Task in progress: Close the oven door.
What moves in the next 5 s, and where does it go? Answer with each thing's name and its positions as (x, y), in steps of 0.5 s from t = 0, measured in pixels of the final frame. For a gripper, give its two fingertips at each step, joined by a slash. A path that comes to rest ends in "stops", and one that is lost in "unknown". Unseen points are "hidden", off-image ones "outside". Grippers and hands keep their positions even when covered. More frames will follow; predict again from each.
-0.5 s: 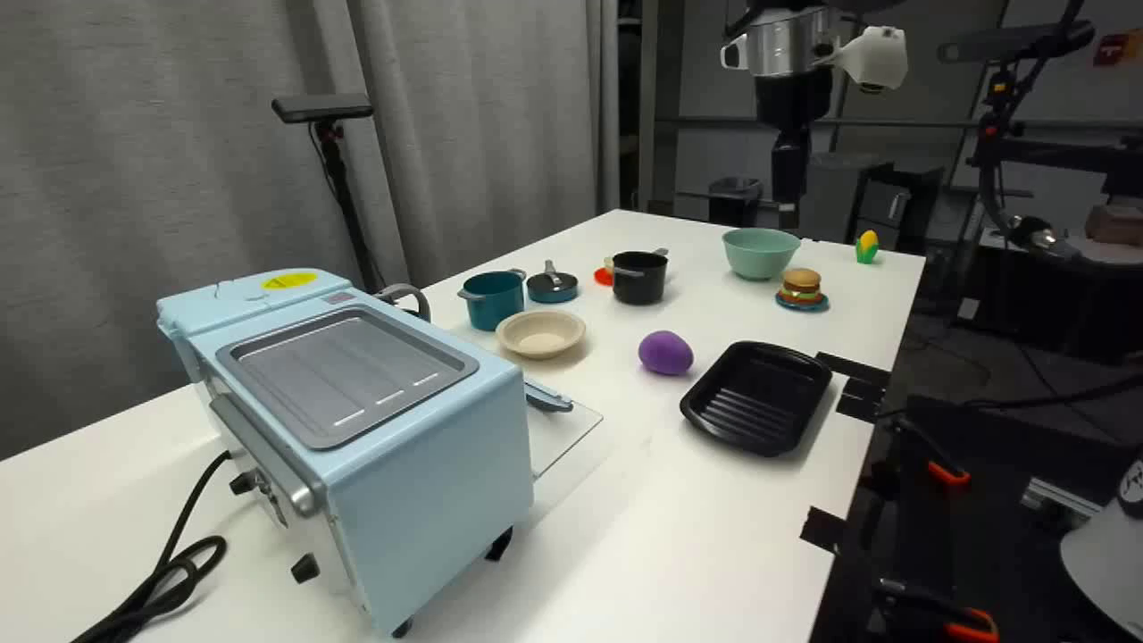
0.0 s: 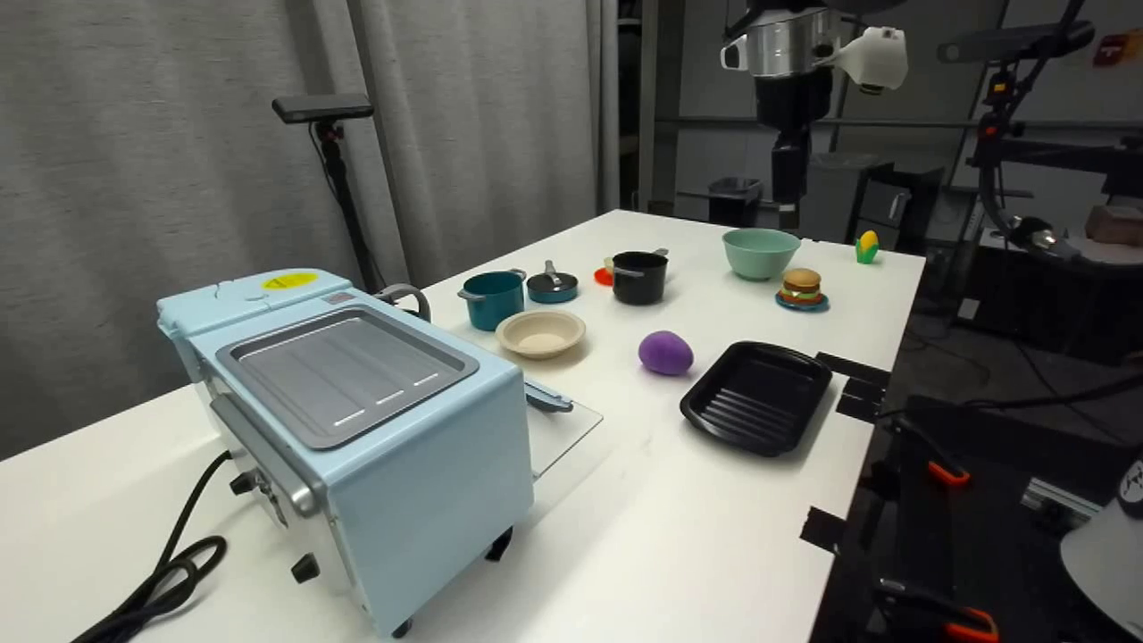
gripper: (796, 193)/(789, 224) (796, 193)/(789, 224) (796, 192)/(788, 224) (772, 164)/(761, 191) (756, 161)/(743, 187) (733, 179)/(722, 207) (669, 256)/(657, 294) (642, 337)/(625, 382) (629, 355)/(608, 403) (636, 358)/(613, 406) (637, 363)/(612, 410)

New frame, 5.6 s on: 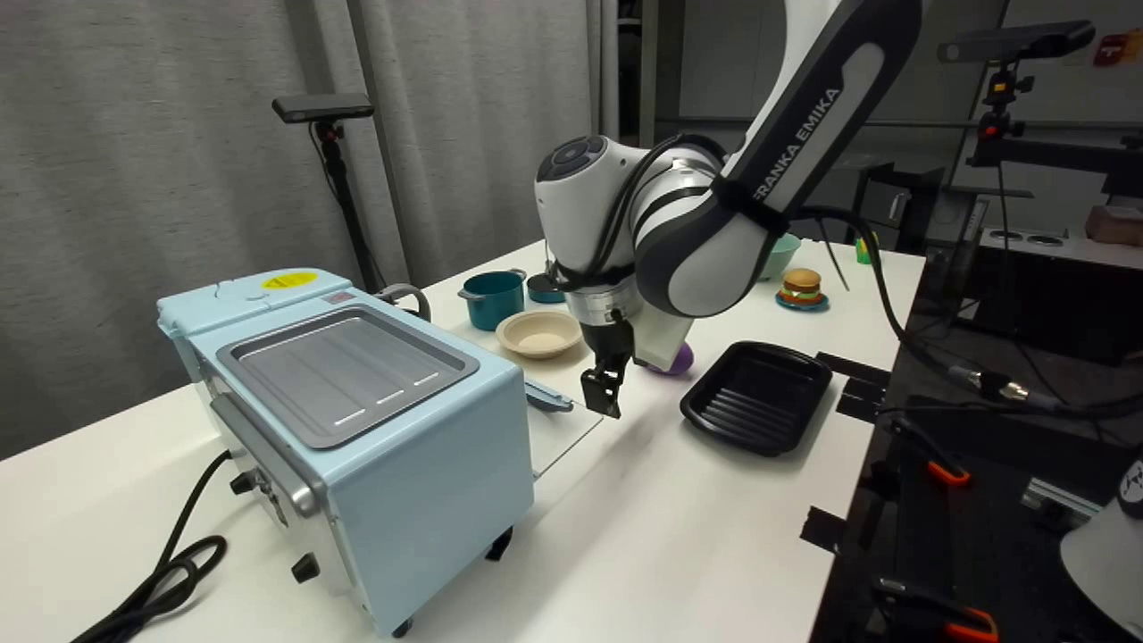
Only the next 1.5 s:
gripper: (638, 363)/(612, 411) (637, 362)/(611, 408) (625, 357)/(596, 399) (616, 369)/(586, 409)

